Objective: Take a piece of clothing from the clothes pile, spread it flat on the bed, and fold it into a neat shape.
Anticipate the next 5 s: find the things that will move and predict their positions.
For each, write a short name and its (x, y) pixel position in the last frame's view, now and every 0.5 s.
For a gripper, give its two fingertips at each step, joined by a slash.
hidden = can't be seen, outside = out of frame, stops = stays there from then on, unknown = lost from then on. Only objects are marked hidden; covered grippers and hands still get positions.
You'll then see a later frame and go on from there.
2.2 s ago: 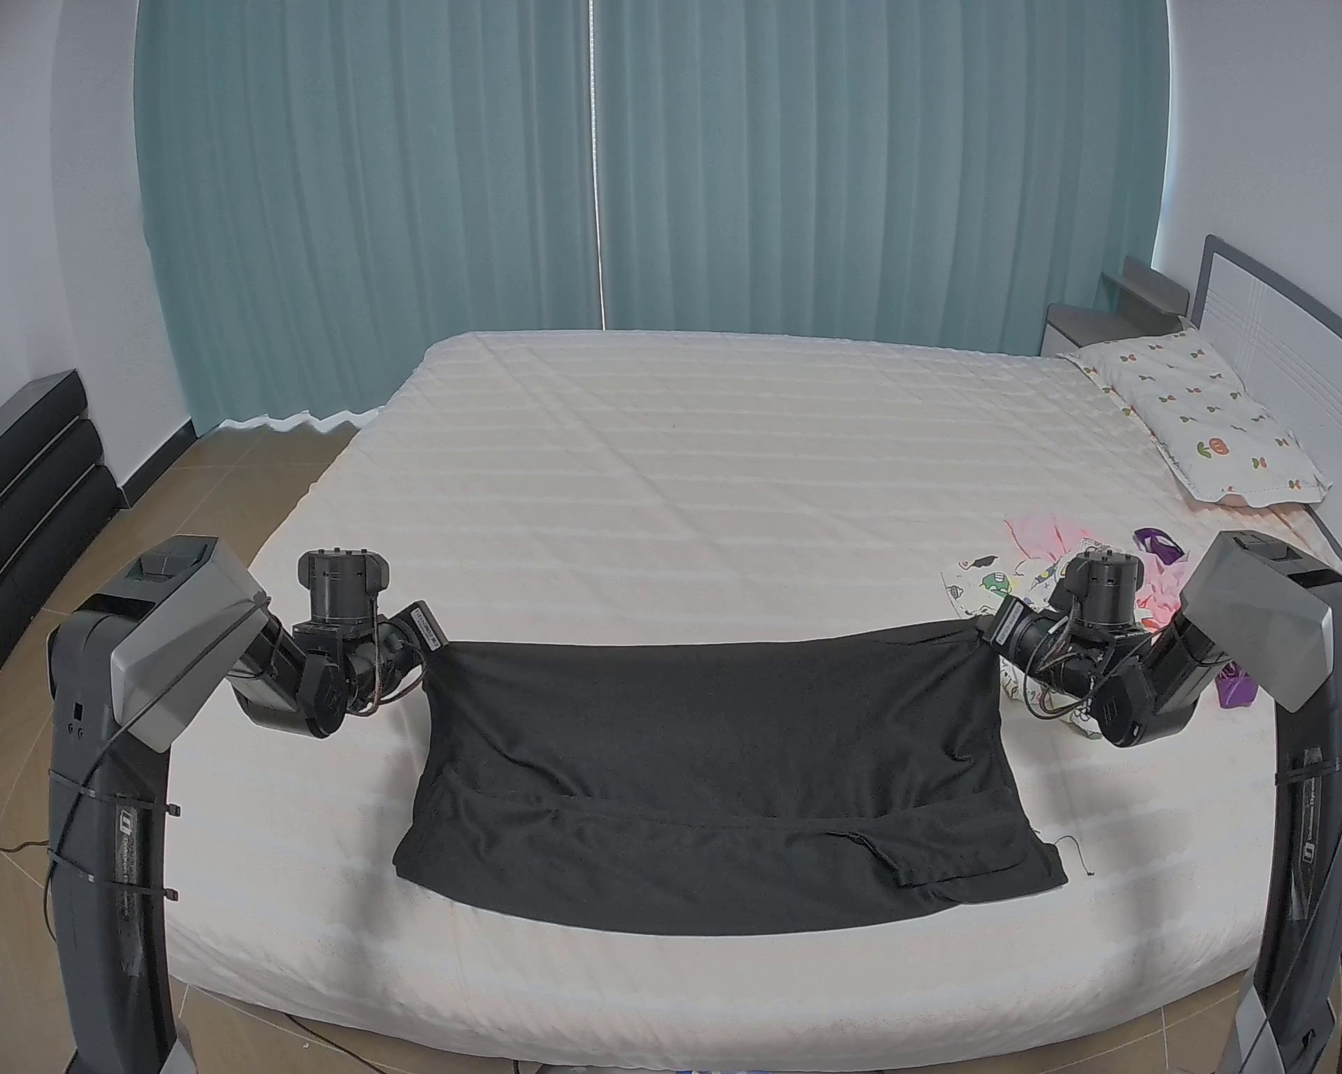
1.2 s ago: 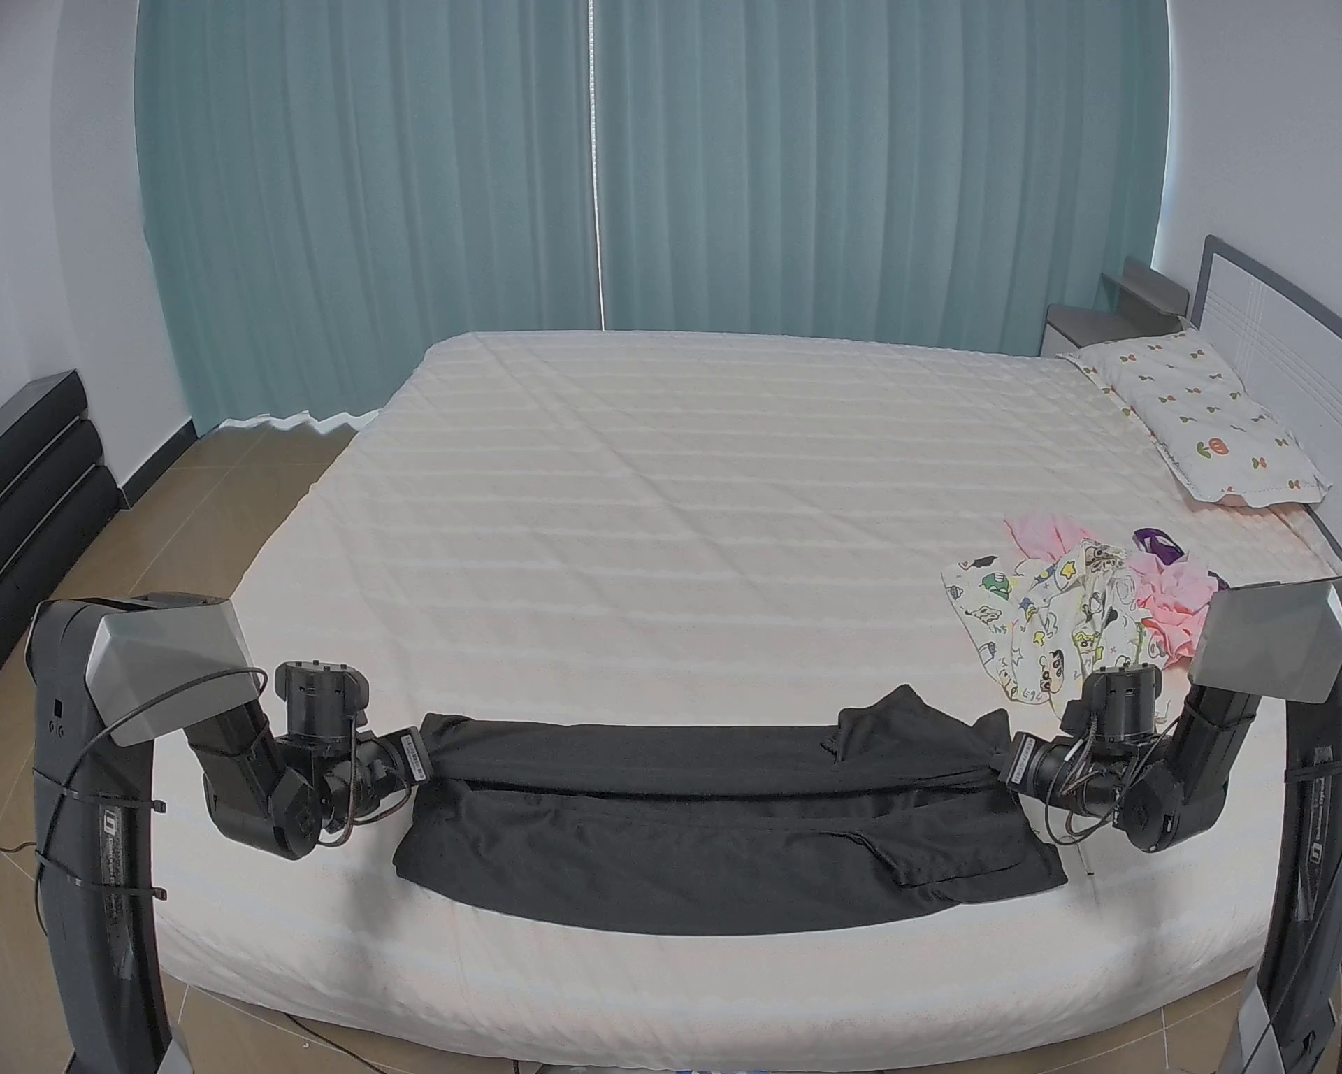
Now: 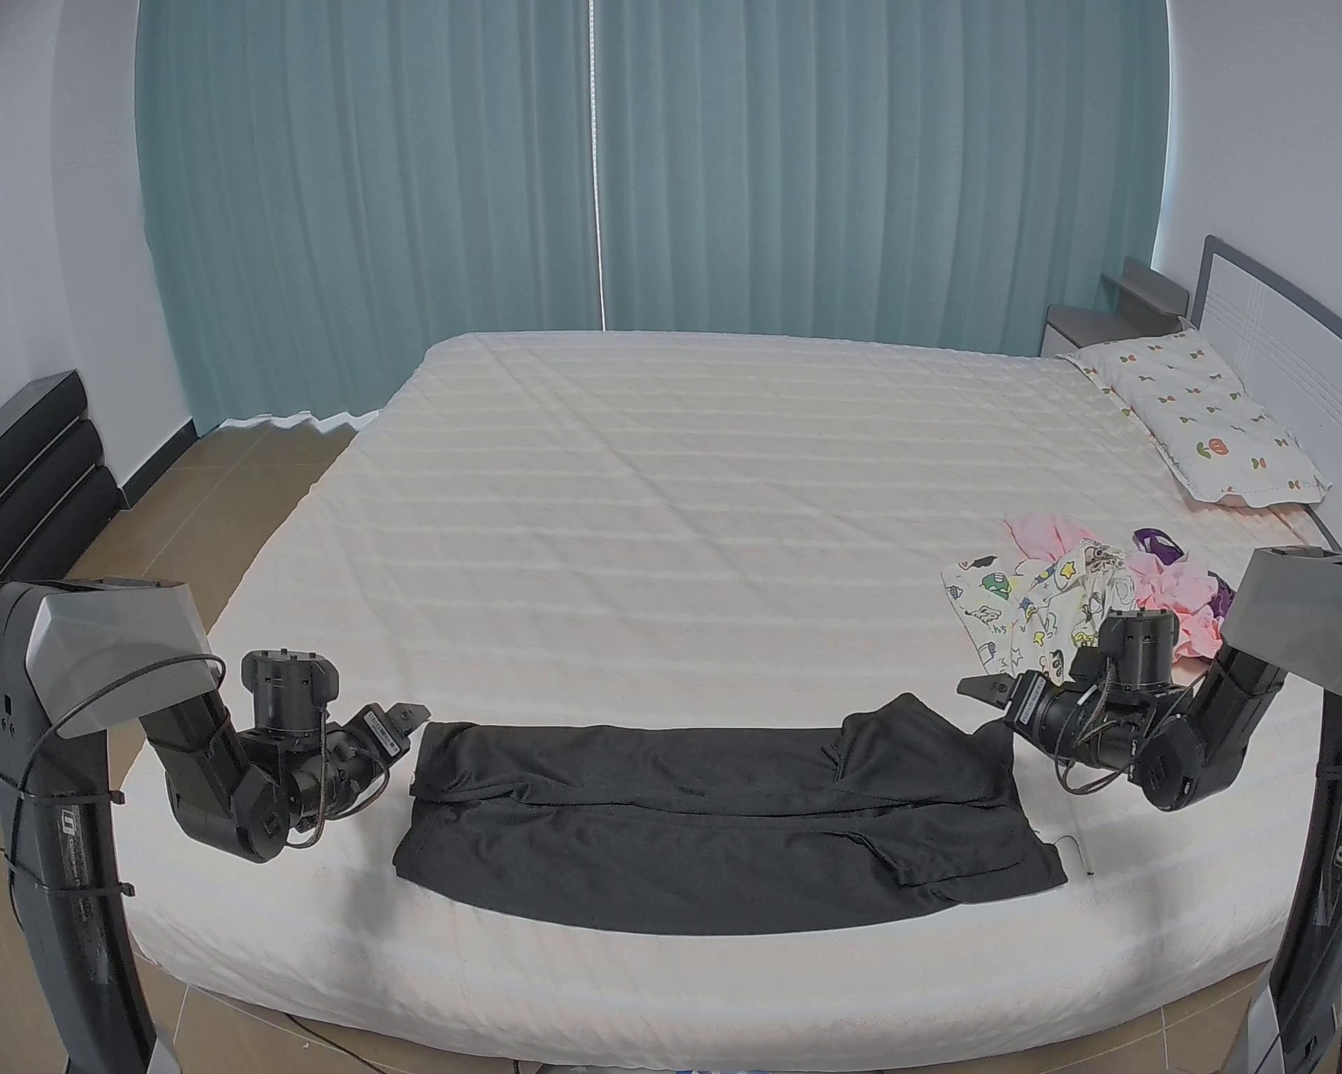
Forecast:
black shirt: (730, 822) (730, 822) (730, 822) (730, 822) (730, 822) (730, 822) (726, 808) (721, 769) stops
robot's left gripper: (371, 765)/(430, 709) (402, 761)/(453, 697) (404, 767)/(456, 705) (409, 772)/(462, 711) (409, 774)/(463, 712) (408, 781)/(462, 720) (404, 815)/(461, 756) (392, 818)/(461, 770) (414, 814)/(482, 773) (432, 806)/(436, 803) (429, 804)/(433, 802)
robot's right gripper: (959, 681)/(1013, 722) (924, 693)/(978, 733) (928, 698)/(981, 737) (960, 731)/(964, 733) (985, 752)/(988, 754) (967, 715)/(1023, 747) (996, 695)/(1043, 763) (987, 713)/(1029, 786) (985, 741)/(1029, 811) (979, 792)/(1033, 851) (962, 775)/(1015, 834)

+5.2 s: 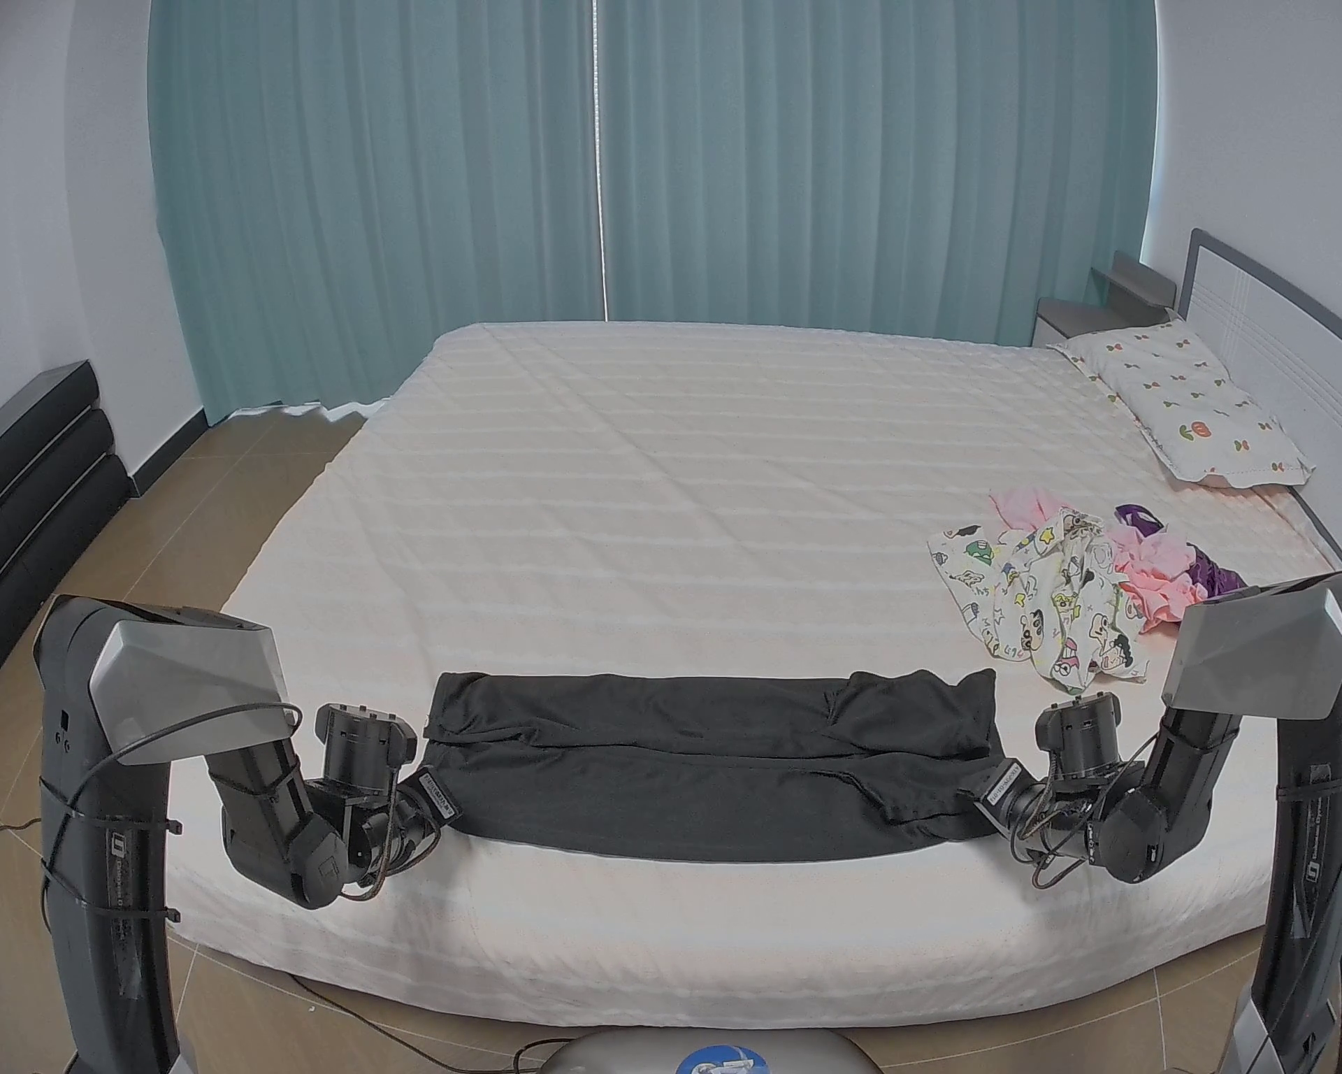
black shirt: (721, 764) (717, 765) (711, 776) (707, 795) (707, 804) (707, 809) (711, 847) stops
robot's left gripper: (429, 804)/(433, 801) (419, 808)/(423, 805) (398, 820)/(403, 818) (388, 852)/(393, 851) (347, 847)/(428, 821) (351, 743)/(425, 704) (364, 733)/(436, 694) (397, 729)/(466, 689) (429, 736)/(442, 729) (426, 730)/(429, 727) (422, 731)/(426, 728)
robot's right gripper: (970, 784)/(1000, 817) (995, 812)/(998, 815) (1007, 838)/(1011, 840) (1010, 868)/(1014, 870) (978, 831)/(1042, 872) (994, 771)/(1049, 825) (1006, 798)/(1069, 840) (990, 799)/(1050, 843) (990, 789)/(1049, 835) (982, 738)/(1040, 787) (978, 717)/(1031, 768)

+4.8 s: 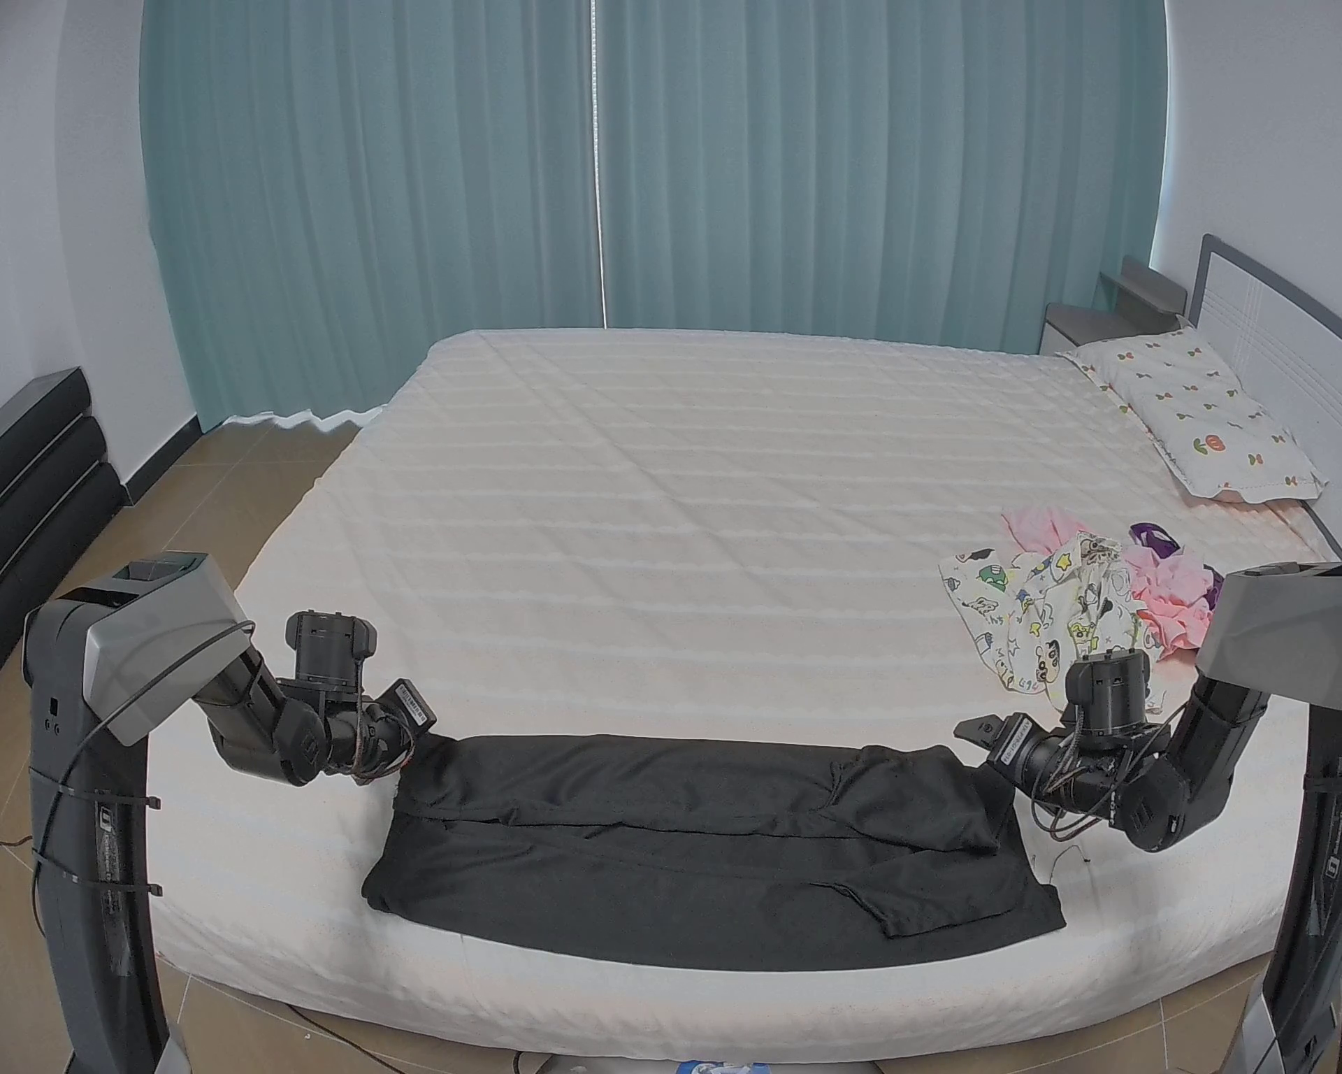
robot's left gripper: (423, 731)/(426, 728) (422, 730)/(425, 727) (420, 729)/(423, 726) (407, 729)/(410, 726) (393, 746)/(418, 723) (376, 755)/(433, 700) (375, 749)/(432, 694) (374, 751)/(431, 696) (373, 753)/(430, 698) (383, 766)/(448, 721) (412, 747)/(427, 738)
robot's right gripper: (965, 721)/(1023, 771) (978, 718)/(1029, 770) (992, 740)/(1003, 751) (1017, 738)/(1020, 741) (1010, 725)/(1029, 748) (972, 708)/(1017, 765) (934, 757)/(987, 793) (976, 795)/(979, 797) (976, 798)/(1002, 812) (967, 772)/(1027, 808) (967, 774)/(1027, 810)

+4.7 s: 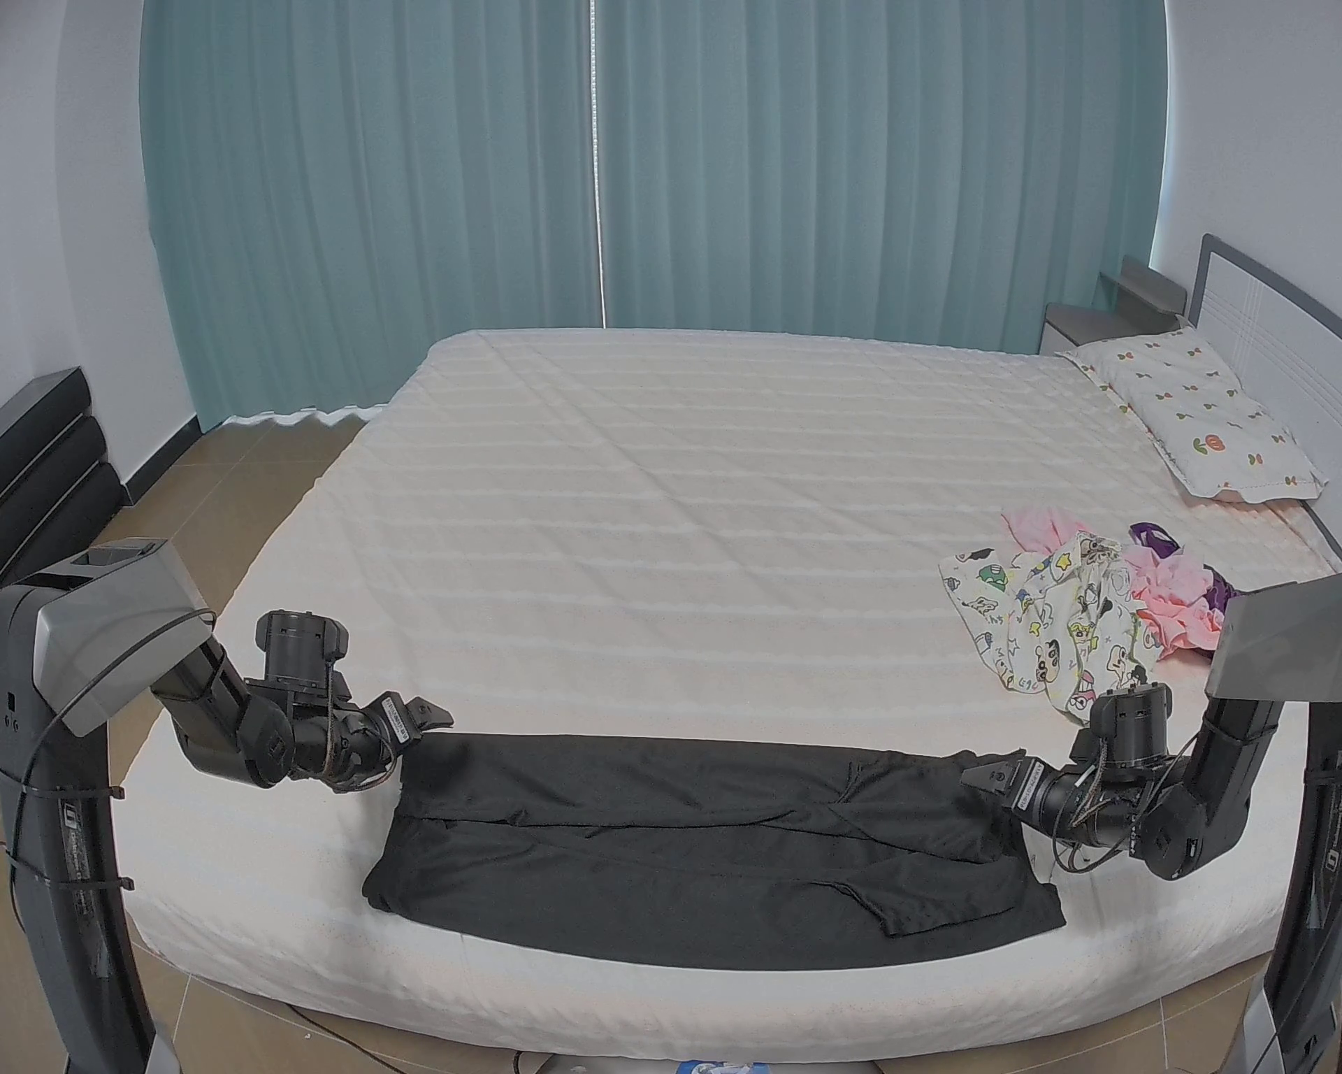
robot's left gripper: (386, 764)/(451, 720) (411, 736)/(414, 734) (402, 724)/(410, 717) (371, 757)/(435, 710) (352, 834)/(425, 830) (365, 854)/(433, 858) (371, 885)/(375, 885) (331, 850)/(408, 848) (360, 783)/(435, 771) (395, 799)/(471, 793) (422, 807)/(439, 806)

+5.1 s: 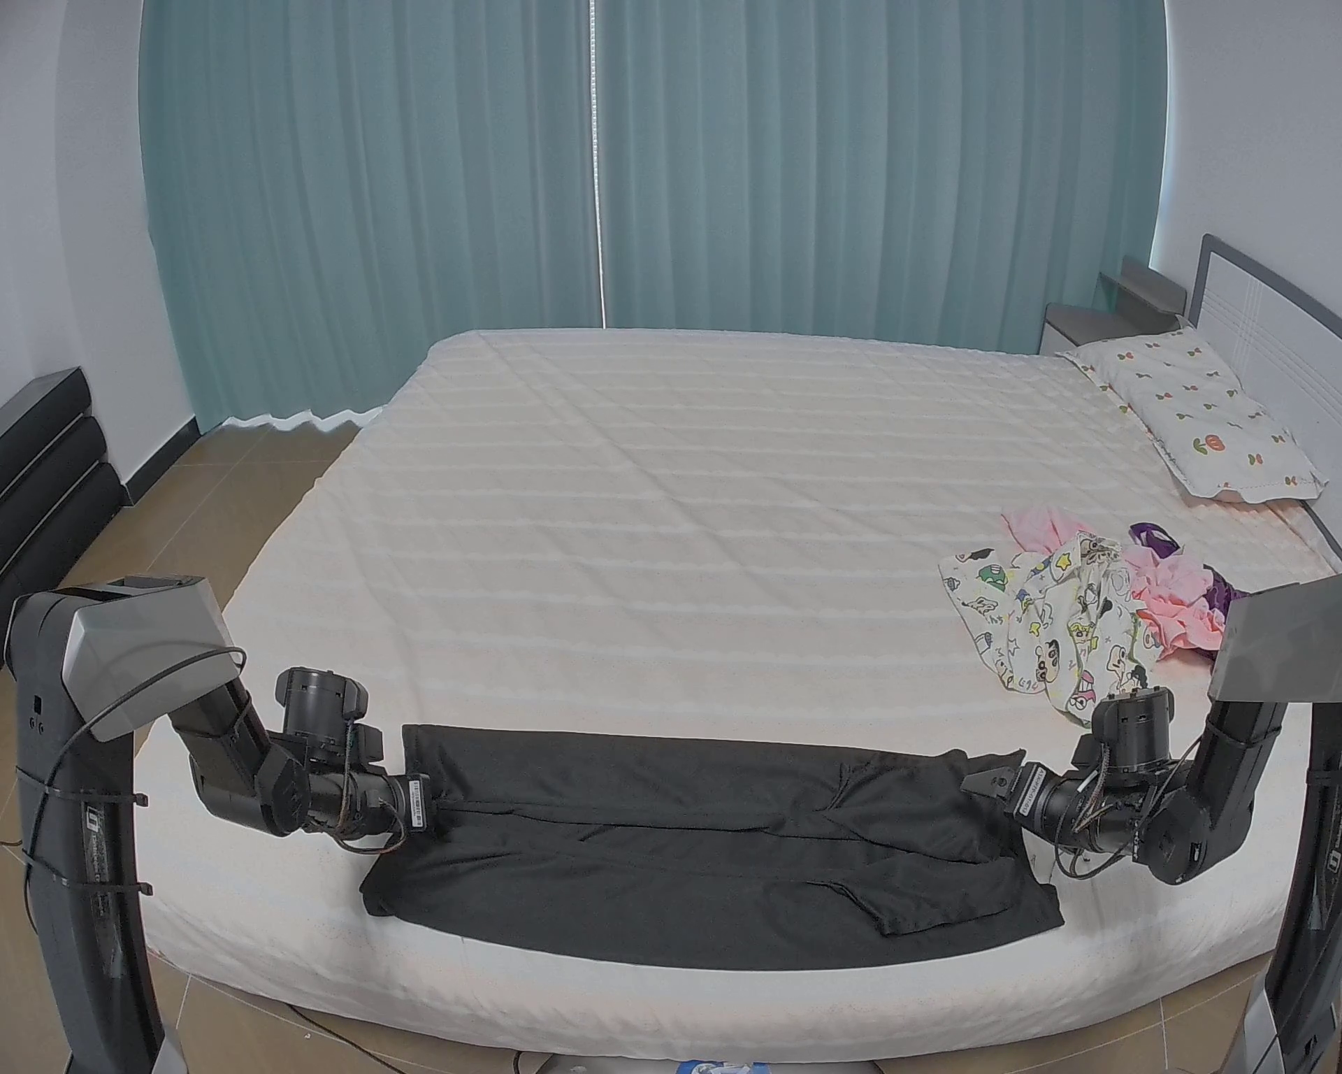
black shirt: (709, 847) (688, 849) (668, 850) (657, 840) (656, 815) (656, 810) (630, 811) (593, 814) (551, 818) (497, 820) (491, 829)
robot's left gripper: (426, 808)/(431, 807) (392, 797)/(397, 797) (360, 786)/(364, 785) (355, 788)/(360, 787) (353, 774)/(358, 773) (369, 765)/(374, 765) (389, 757)/(394, 756) (442, 750)/(448, 749) (518, 732)/(524, 731) (579, 744)/(585, 743) (568, 776)/(664, 744)

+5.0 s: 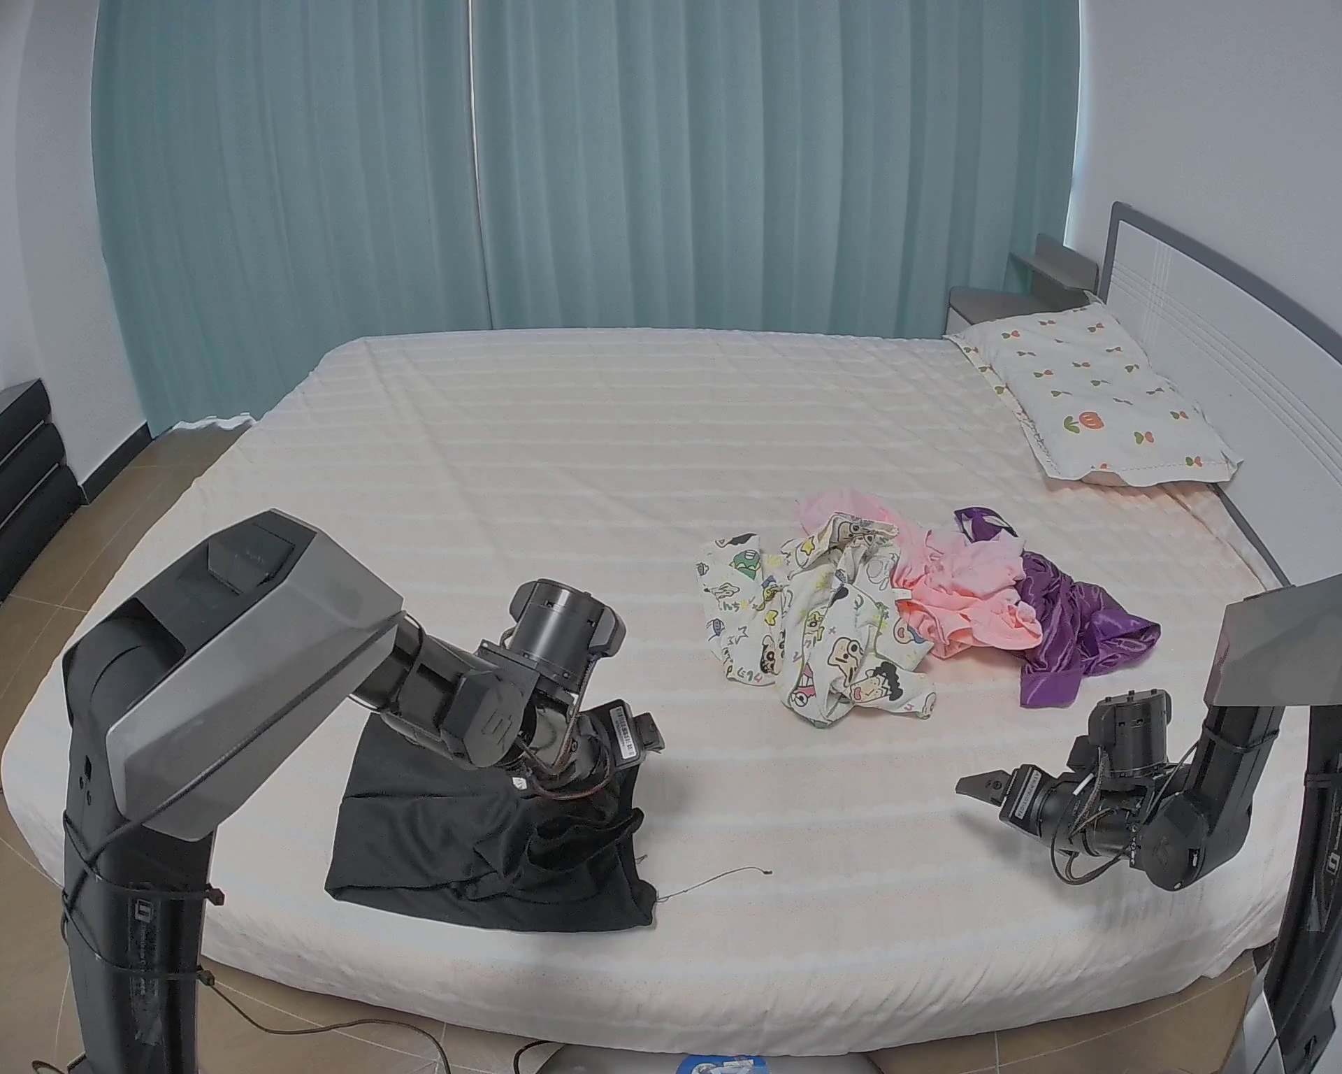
black shirt: (491, 829) (494, 818) (499, 797) (522, 789) (598, 791) (654, 795) (710, 799) (755, 801) (756, 801) (757, 801) (754, 814)
robot's left gripper: (568, 776)/(664, 744) (493, 757)/(580, 704) (446, 765)/(521, 701) (424, 756)/(485, 682) (400, 759)/(451, 681) (401, 767)/(452, 689) (413, 759)/(460, 680) stops
robot's right gripper: (963, 780)/(1023, 816) (963, 782)/(1023, 817) (962, 783)/(1022, 818) (955, 782)/(1016, 817) (954, 785)/(1015, 820) (942, 771)/(1004, 806) (864, 768)/(937, 798) (837, 792)/(879, 805) (911, 823)/(916, 824) (894, 795)/(971, 825) (869, 721)/(944, 763)

